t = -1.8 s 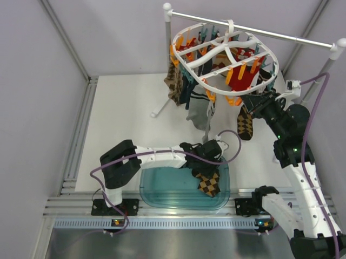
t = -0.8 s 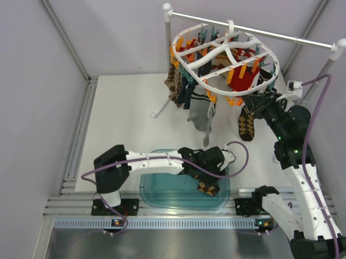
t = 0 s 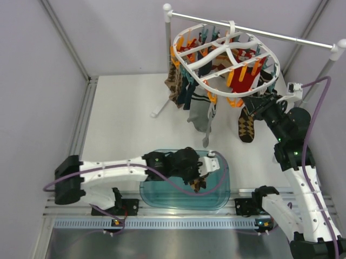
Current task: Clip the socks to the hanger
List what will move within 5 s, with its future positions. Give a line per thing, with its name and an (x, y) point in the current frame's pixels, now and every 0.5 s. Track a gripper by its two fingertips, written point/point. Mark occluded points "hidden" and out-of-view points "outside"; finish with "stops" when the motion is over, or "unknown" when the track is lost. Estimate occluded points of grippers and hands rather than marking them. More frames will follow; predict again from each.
brown argyle sock: (198, 180) (191, 171) hidden hidden (197, 176) (206, 157) (215, 156) (222, 153) (225, 147) (228, 140) (225, 135)
robot's left gripper: (200, 176)/(200, 176) (188, 178)/(187, 181) (197, 178)/(193, 187) (195, 184)/(192, 190) (201, 177)/(201, 177) (225, 139)/(225, 139) (232, 122)/(232, 122) (224, 128)/(224, 128) (232, 128)/(232, 128) (243, 122)/(243, 122) (235, 114)/(235, 114)

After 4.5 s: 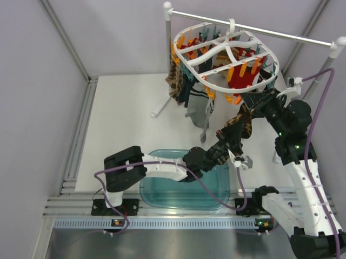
brown argyle sock: (229, 139) (225, 135) (221, 131) (221, 130) (220, 128) (221, 129) (221, 130) (199, 128) (176, 166) (184, 183) (188, 186)
robot's left gripper: (243, 121)/(243, 121) (234, 112)/(234, 112) (232, 105)/(232, 105) (229, 108)/(229, 108) (229, 103)/(229, 103) (231, 105)/(231, 105) (232, 104)/(232, 104) (209, 112)/(209, 112) (191, 153)/(191, 153) (192, 182)/(192, 182) (203, 171)/(203, 171)

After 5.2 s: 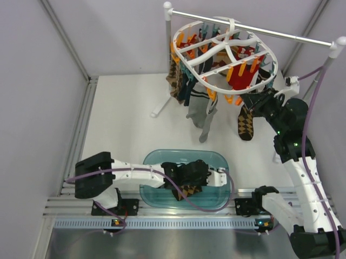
brown argyle sock: (188, 186) (188, 186) (188, 186) (188, 186) (190, 179) (227, 142) (222, 131) (225, 130) (224, 126) stops
robot's left gripper: (206, 174)/(206, 175) (201, 174)/(201, 187) (196, 167)/(202, 176) (194, 170)/(198, 176) (201, 165)/(201, 165) (229, 134)/(229, 134) (226, 121)/(226, 121) (229, 123)/(229, 123) (228, 116)/(228, 116) stops

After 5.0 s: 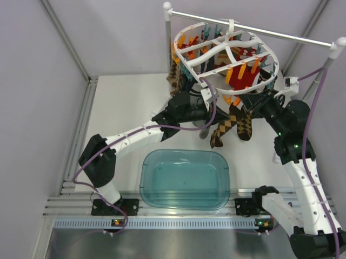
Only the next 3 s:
brown argyle sock: (225, 126) (225, 124) (226, 122) (228, 120) (237, 121) (241, 116) (242, 117)
orange clip: (237, 101) (237, 101) (238, 99) (242, 95) (248, 92) (249, 94) (248, 95)
robot's left gripper: (229, 117)/(229, 117) (230, 115)/(230, 115) (232, 110)/(232, 110) (233, 107)/(233, 108) (220, 109)/(227, 122) (183, 108)/(195, 124) (132, 113)/(150, 120)
robot's right gripper: (241, 95)/(243, 95) (241, 95)/(243, 95) (241, 95)/(242, 95) (237, 97)/(243, 98) (236, 101)/(250, 104) (246, 118)/(266, 119) (246, 135)/(268, 128)

